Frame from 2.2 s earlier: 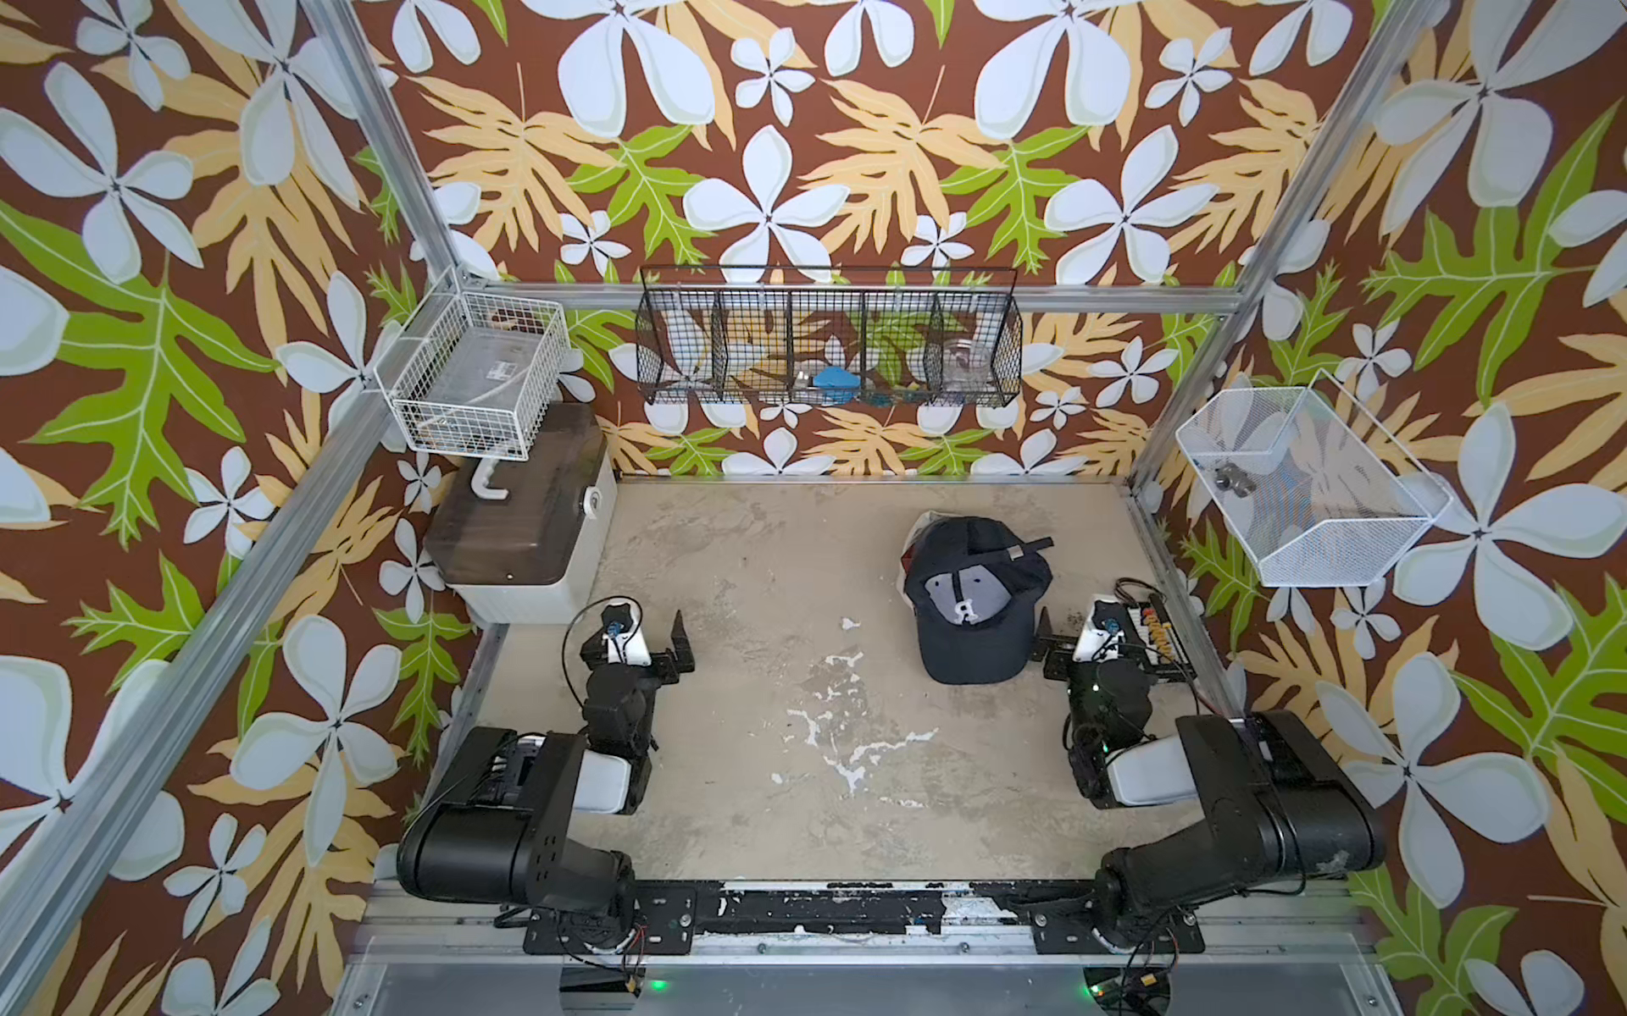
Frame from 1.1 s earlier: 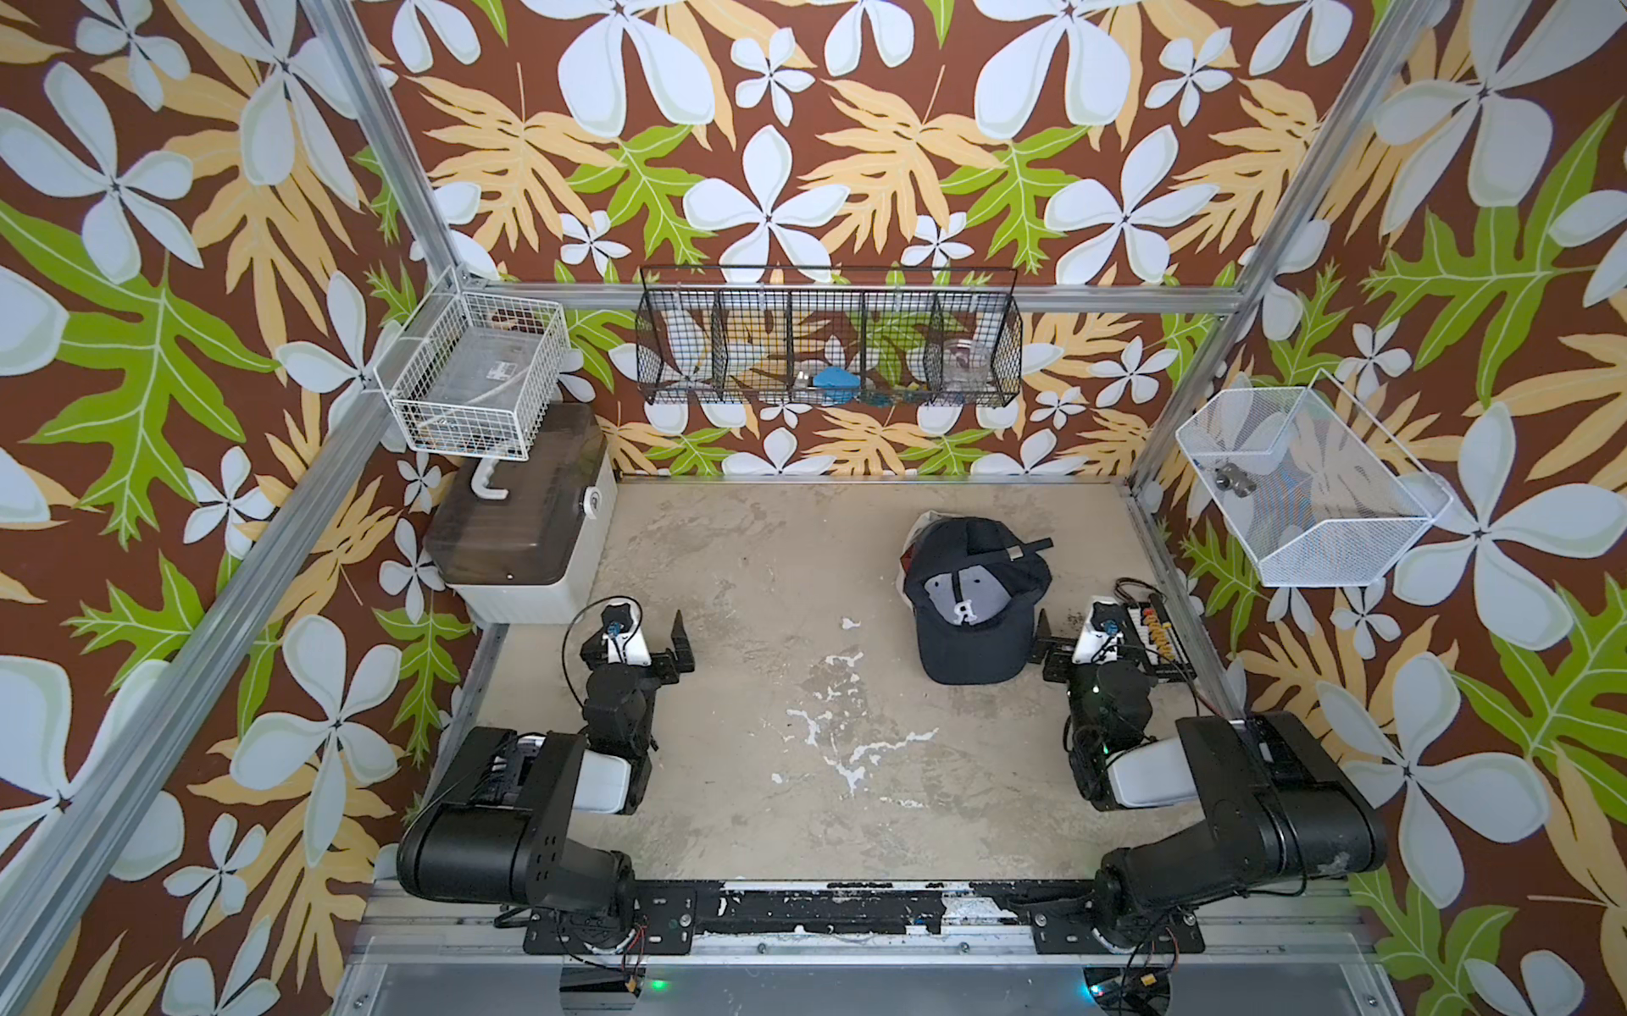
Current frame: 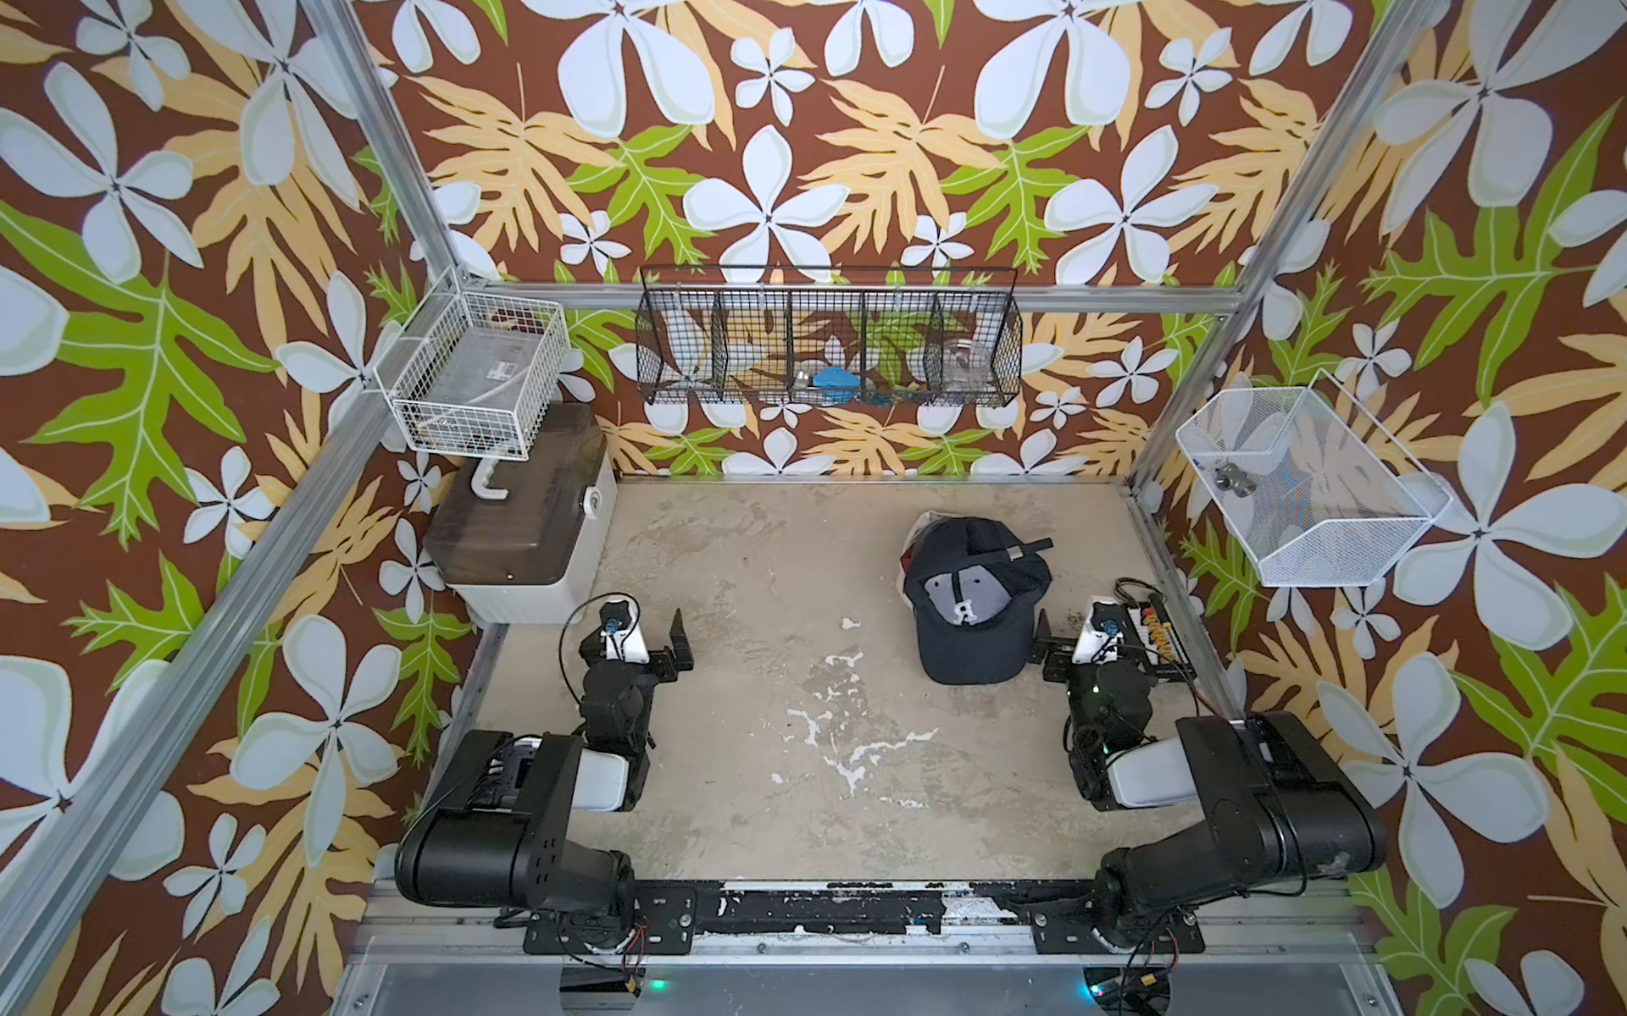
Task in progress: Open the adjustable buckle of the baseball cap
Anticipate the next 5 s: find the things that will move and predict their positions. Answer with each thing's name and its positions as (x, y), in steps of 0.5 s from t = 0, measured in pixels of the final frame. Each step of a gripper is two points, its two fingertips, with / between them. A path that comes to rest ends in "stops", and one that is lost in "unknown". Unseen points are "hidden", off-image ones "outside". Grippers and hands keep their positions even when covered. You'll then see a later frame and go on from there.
navy baseball cap: (976, 599) (979, 599) (981, 599) (981, 599) (981, 599) (981, 599) (981, 599) (981, 599) (978, 597) (943, 575) (898, 571)
robot's left gripper: (612, 618)/(675, 613) (594, 594)/(660, 583) (627, 553)/(697, 542) (742, 590)/(814, 605) (799, 607)/(869, 633) (877, 564)/(942, 600) (931, 549)/(987, 595) (954, 545)/(997, 589) (965, 539)/(968, 542) (944, 496)/(947, 499) (896, 494)/(900, 496)
robot's right gripper: (1045, 613)/(1111, 620) (1041, 604)/(1108, 608) (1081, 554)/(1145, 578) (1050, 582)/(1113, 597) (1054, 591)/(1119, 605) (1076, 589)/(1147, 609) (1089, 598)/(1162, 621) (1086, 615)/(1158, 638) (1086, 612)/(1156, 636) (1070, 611)/(1131, 626) (980, 631)/(1036, 612)

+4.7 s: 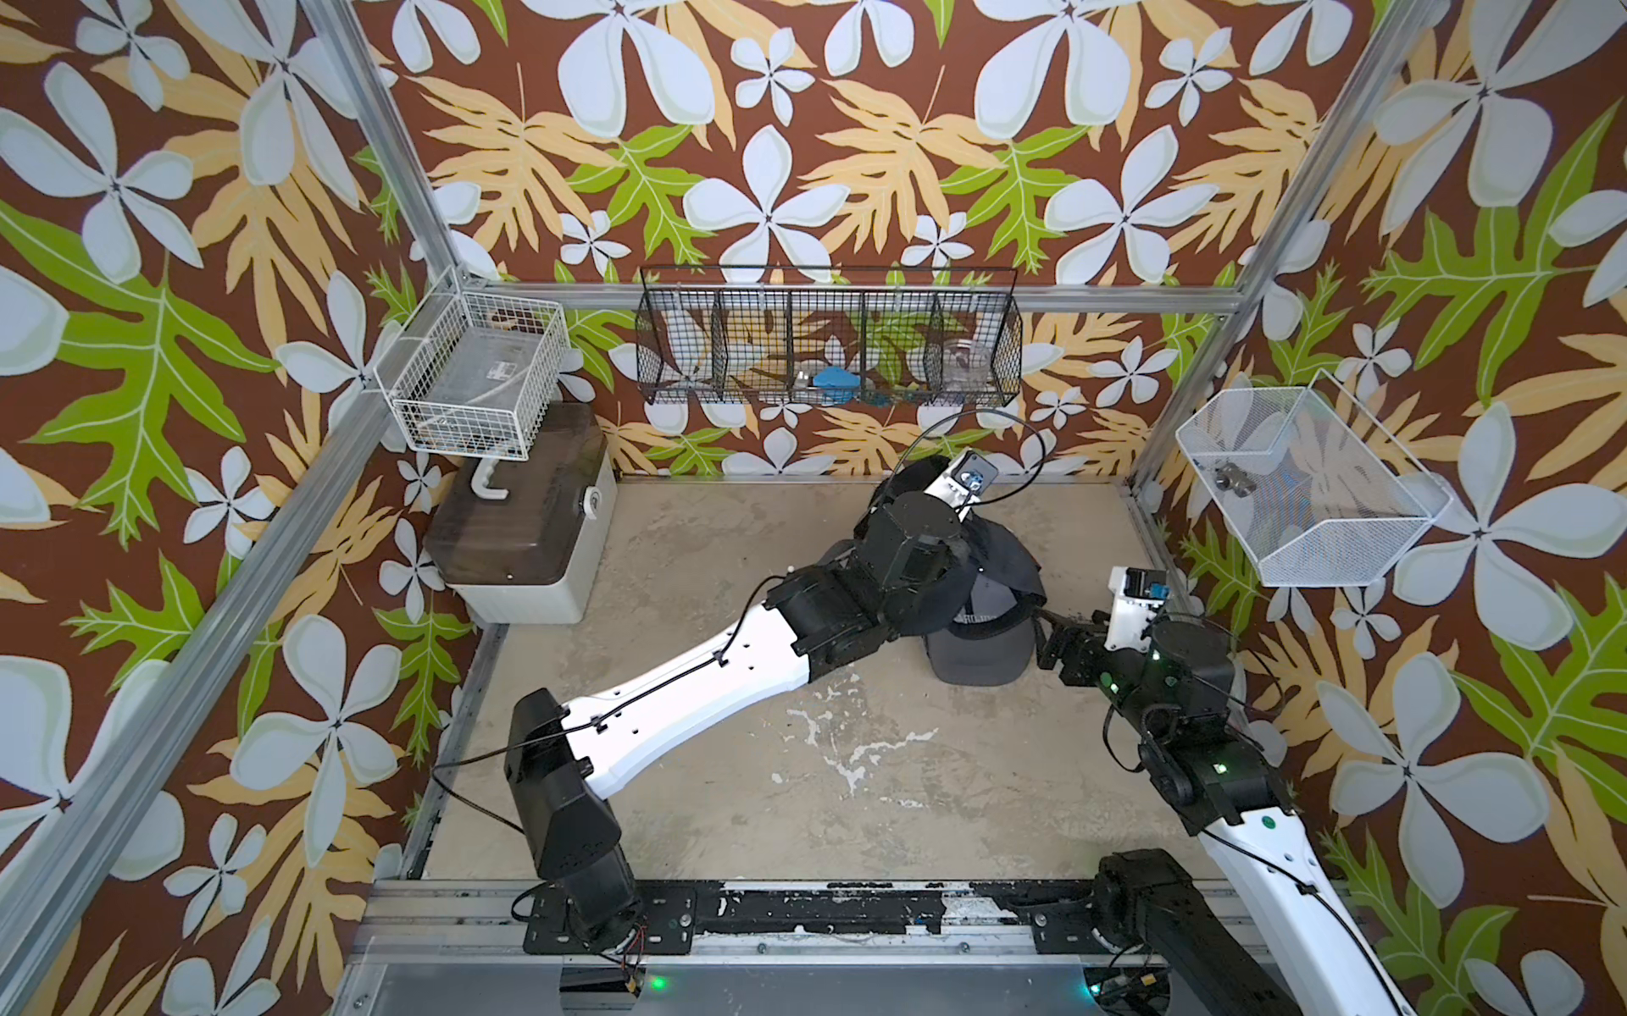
navy baseball cap: (902, 551) (895, 584) (897, 613) (906, 640) (940, 660) (979, 678) (989, 668) (977, 690) stops
robot's left gripper: (926, 490)/(930, 493) (891, 505)/(895, 508) (903, 540)/(907, 543) (919, 559)/(923, 562) (916, 580)/(920, 583) (914, 626)/(918, 629) (926, 634)/(959, 671) (969, 633)/(1006, 682) (981, 610)/(1018, 654) (997, 621)/(1018, 647) (991, 634)/(993, 637)
robot's right gripper: (1035, 612)/(1092, 616) (960, 642)/(1019, 614) (956, 624)/(1019, 594) (951, 615)/(1000, 589) (985, 601)/(1014, 588) (1019, 581)/(1020, 581) (993, 598)/(994, 597) (975, 615)/(976, 615) stops

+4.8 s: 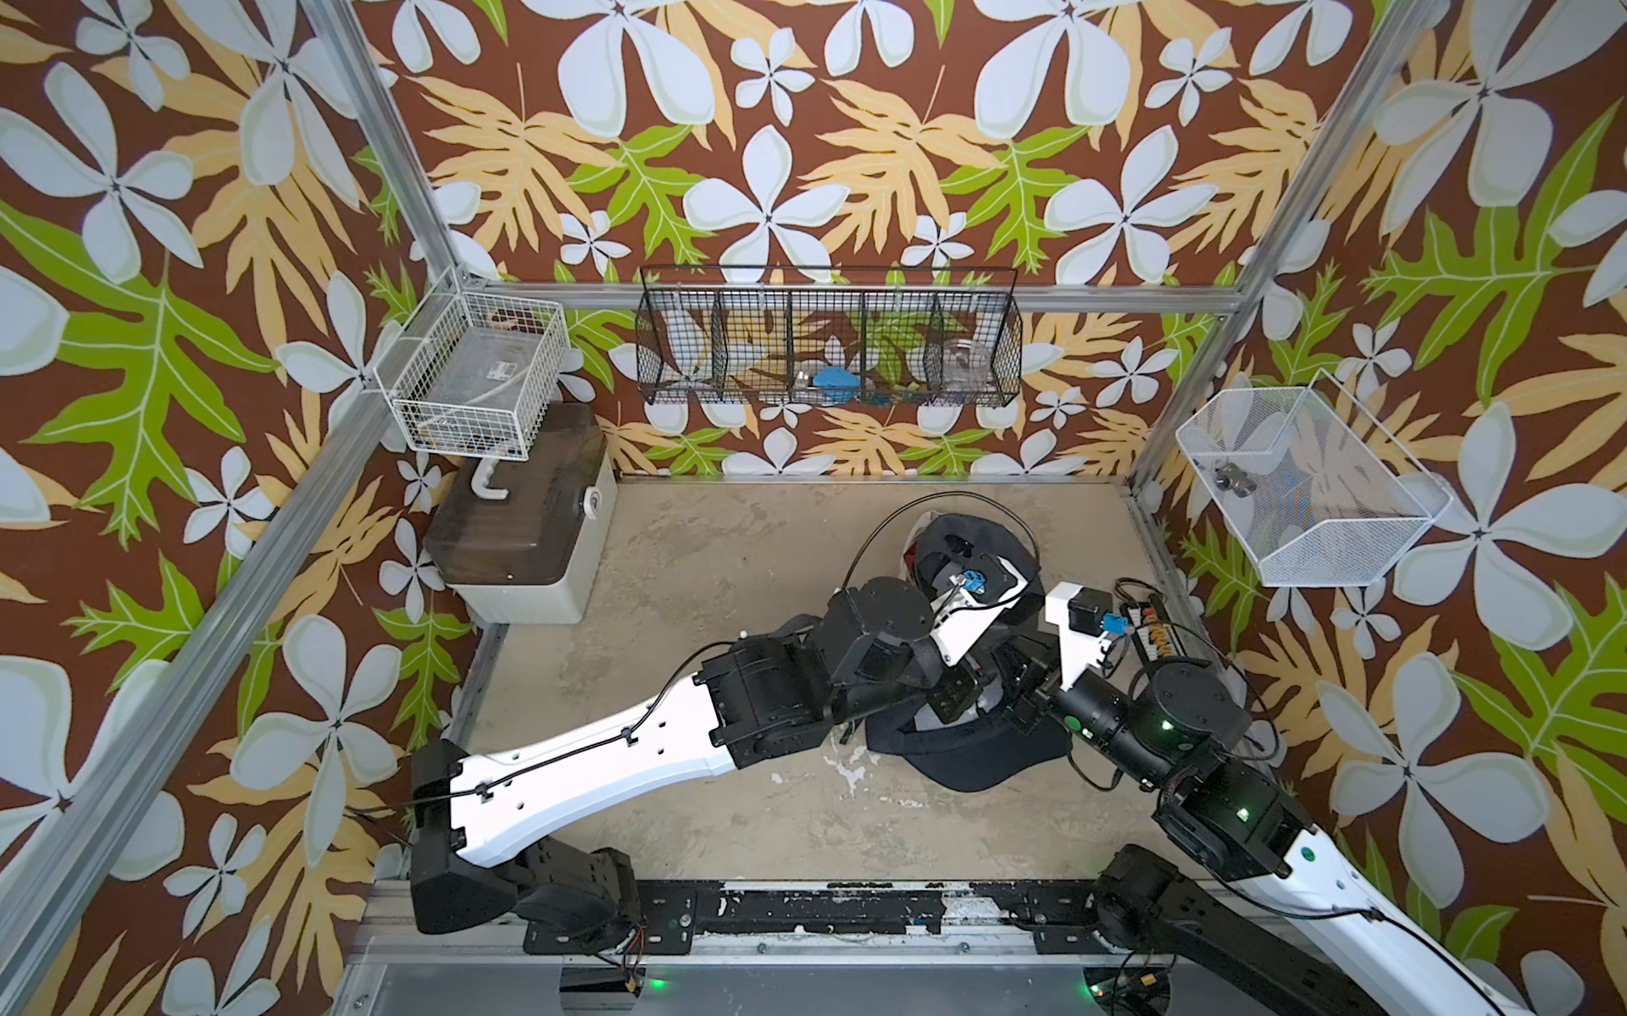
navy baseball cap: (969, 704) (976, 690) stops
robot's left gripper: (1004, 633)/(1005, 635) (975, 643)/(977, 646) (930, 662)/(936, 669) (897, 667)/(927, 699) (911, 636)/(943, 668) (923, 637)/(953, 667) (934, 634)/(963, 663) (947, 639)/(965, 658) (950, 640)/(966, 657) (957, 646)/(960, 649) (941, 640)/(944, 642)
robot's right gripper: (975, 625)/(976, 625) (985, 616)/(986, 615) (981, 606)/(982, 606) (982, 578)/(983, 578) (967, 588)/(968, 587) (969, 589)/(970, 588) (971, 596)/(971, 595) (971, 599)/(973, 598) stops

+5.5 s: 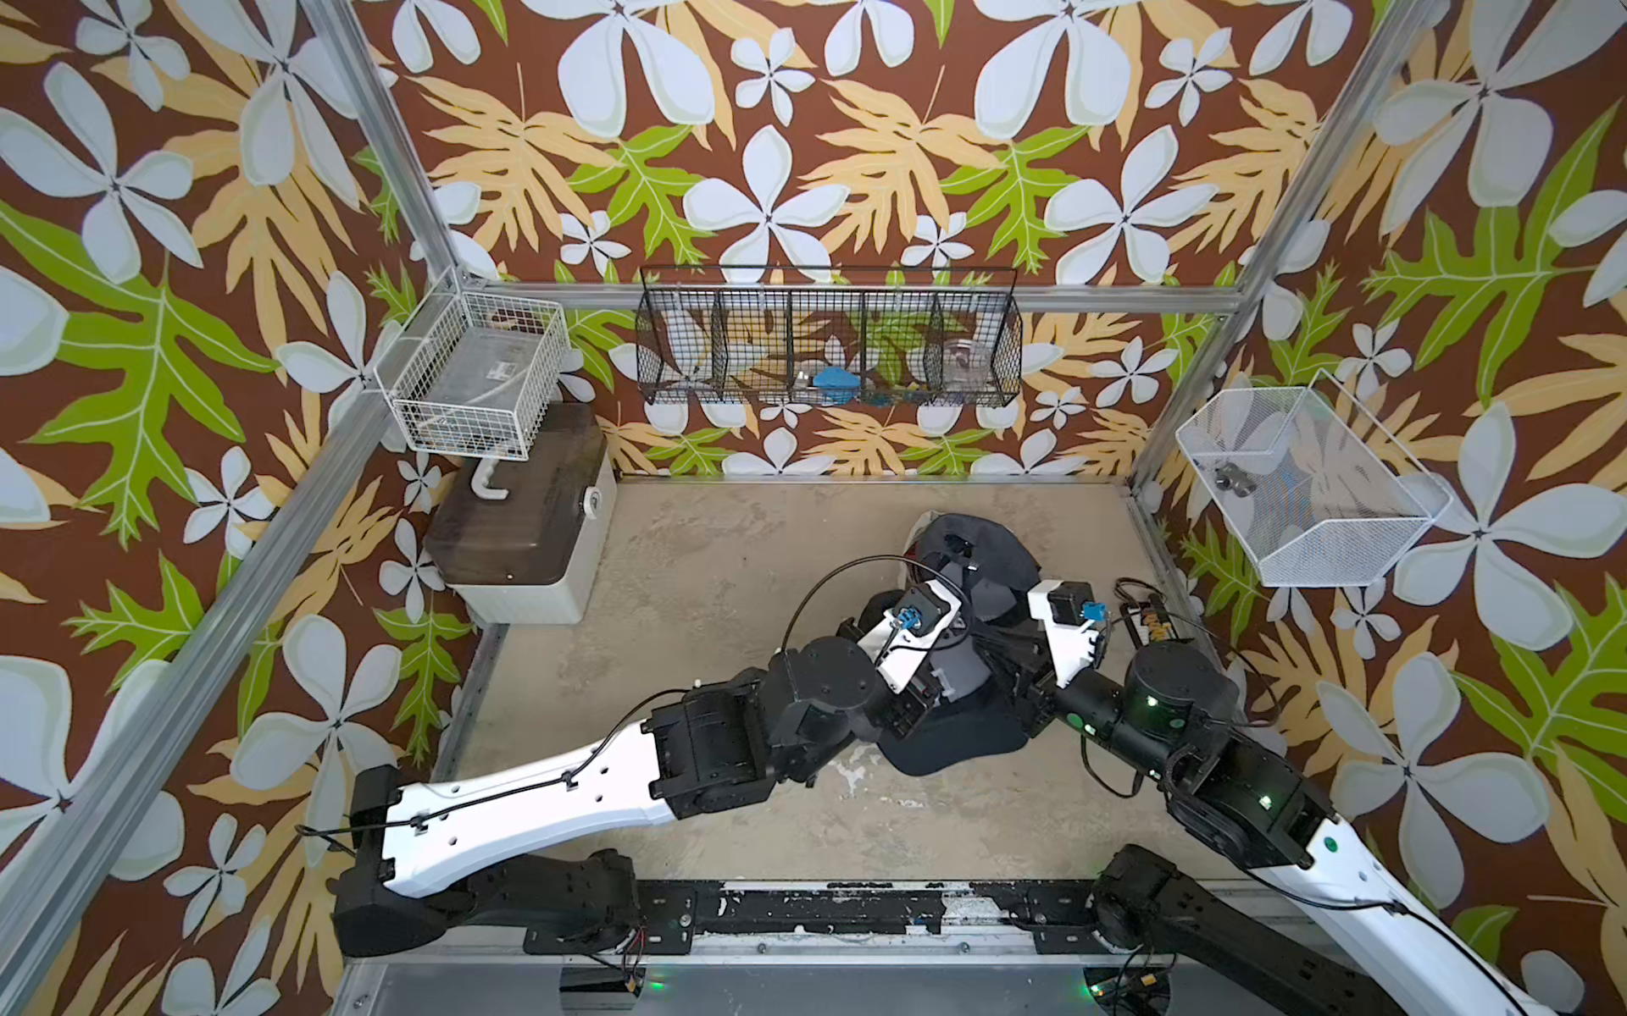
navy baseball cap: (943, 683) (928, 691) (939, 699) (949, 708) (949, 706) (948, 704) (950, 700) (955, 694) (952, 695) (936, 705) (892, 726)
robot's left gripper: (939, 630)/(941, 633) (947, 644)/(949, 646) (958, 650)/(960, 652) (960, 657)/(962, 658) (957, 664)/(959, 666) (950, 672)/(951, 673) (942, 676)/(944, 678) (929, 683)/(931, 684) (910, 682)/(911, 684) (877, 662)/(878, 663) (834, 624)/(836, 625)
robot's right gripper: (973, 643)/(985, 633) (969, 653)/(989, 633) (954, 659)/(971, 641) (958, 653)/(963, 647) (964, 647)/(965, 646) (968, 646)/(969, 645) (974, 642)/(975, 641) (980, 637)/(981, 636) (983, 635)/(984, 634) (976, 640)/(977, 639) (919, 668)/(920, 667)

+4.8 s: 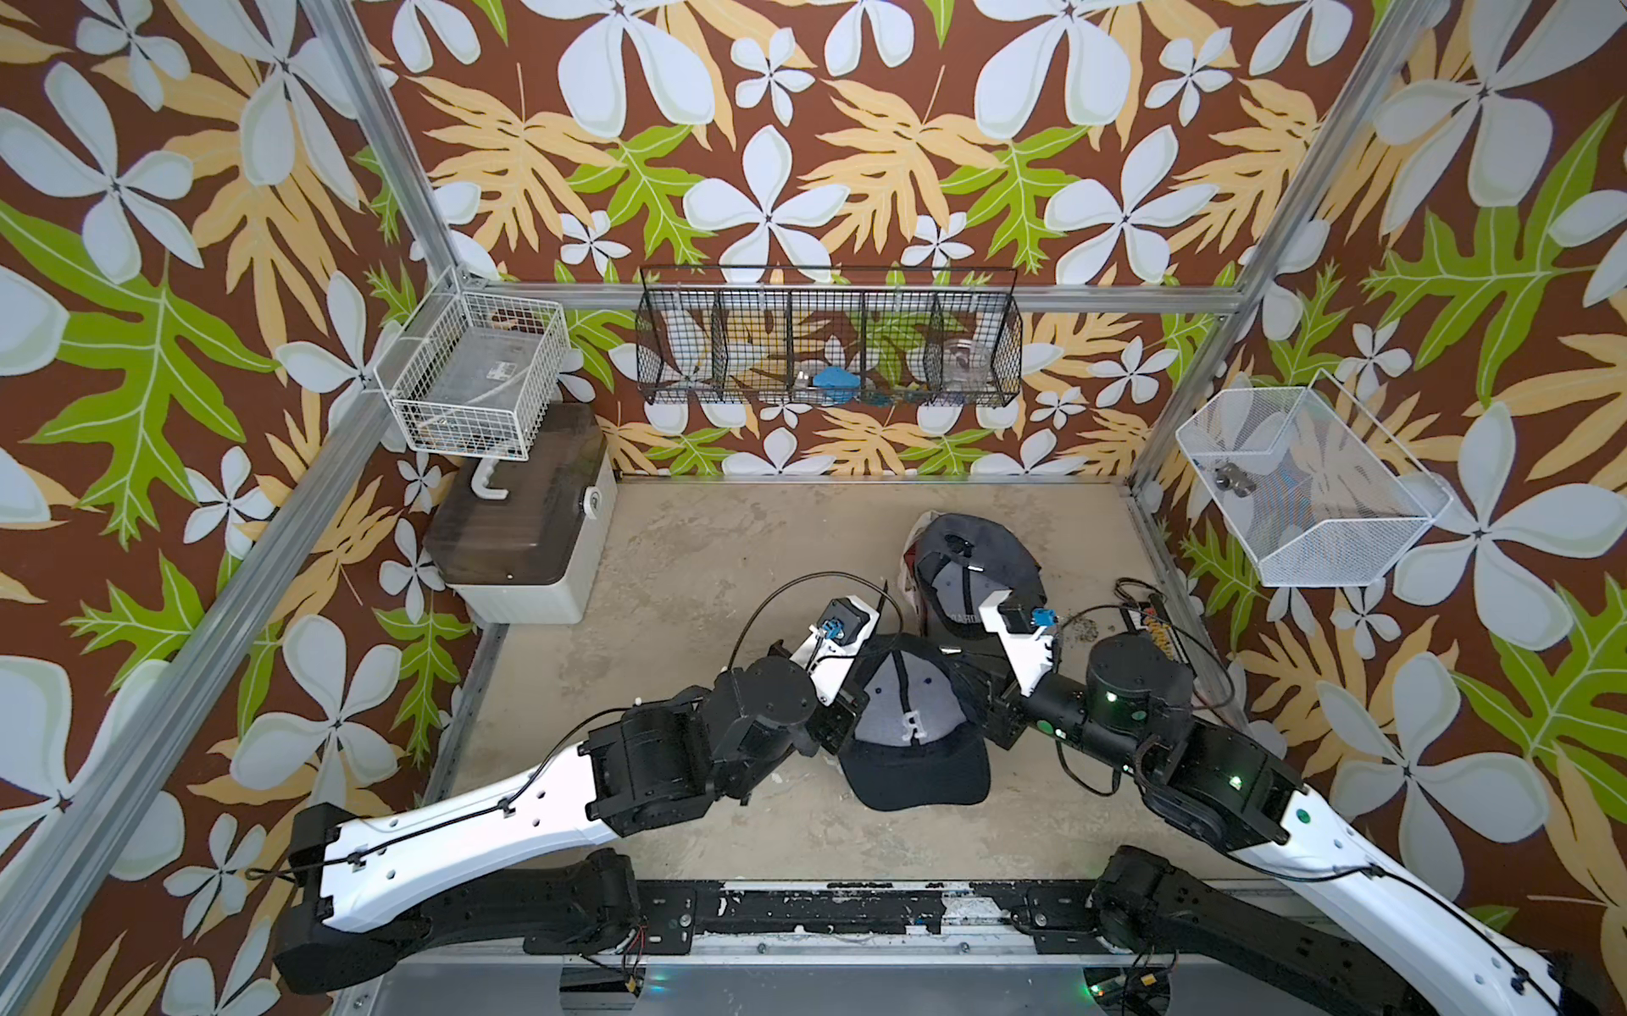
navy baseball cap: (915, 719) (874, 732) (871, 725) (830, 687) (772, 622) (729, 582) (707, 561) (699, 555) (683, 543) (671, 533) (668, 532)
robot's left gripper: (863, 650)/(865, 651) (828, 628)/(830, 629) (825, 611)/(826, 611) (782, 558)/(784, 558) (720, 496)/(721, 496) (673, 470)/(674, 470) (657, 476)/(658, 476) (624, 467)/(625, 467) (627, 460)/(628, 460) (613, 414)/(616, 414) (594, 407)/(623, 400)
robot's right gripper: (944, 657)/(945, 656) (901, 681)/(919, 666) (940, 663)/(975, 644) (953, 660)/(988, 642) (938, 659)/(972, 641) (910, 646)/(941, 626) (895, 648)/(924, 629) (890, 647)/(919, 627) (896, 642)/(925, 622) stops

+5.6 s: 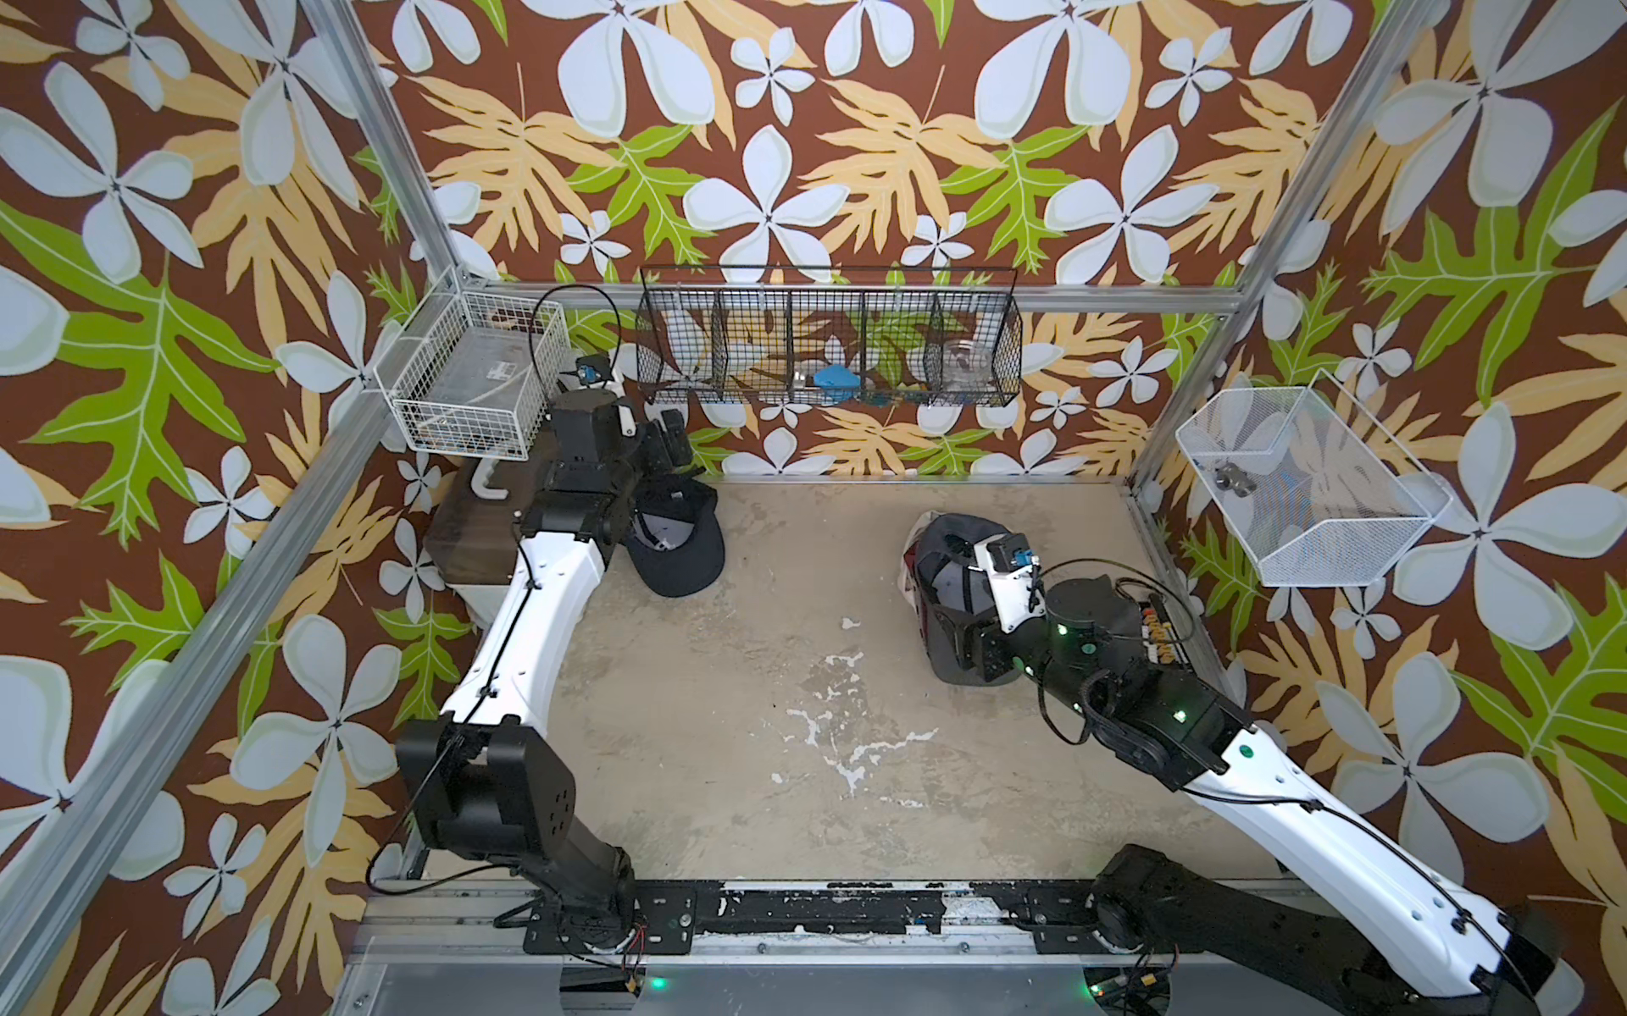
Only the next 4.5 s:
gray baseball cap: (979, 599) (979, 599) (979, 599) (980, 599) (981, 599) (976, 599) (946, 591) (908, 567) (877, 577) (847, 594)
robot's left gripper: (618, 430)/(682, 417) (756, 504)/(821, 515) (866, 548)/(923, 579) (898, 543)/(949, 572) (914, 544)/(953, 567) (928, 546)/(935, 550) (939, 527)/(941, 529) (914, 508)/(916, 509) (872, 513)/(875, 515) (830, 538)/(833, 539)
robot's right gripper: (936, 609)/(983, 586) (984, 604)/(1060, 586) (1035, 612)/(1117, 602) (1039, 620)/(1120, 610) (1048, 621)/(1130, 610) (1046, 626)/(1128, 614) (1048, 627)/(1130, 616) (1059, 629)/(1142, 619) (1048, 643)/(1129, 629) (1031, 649)/(1108, 633)

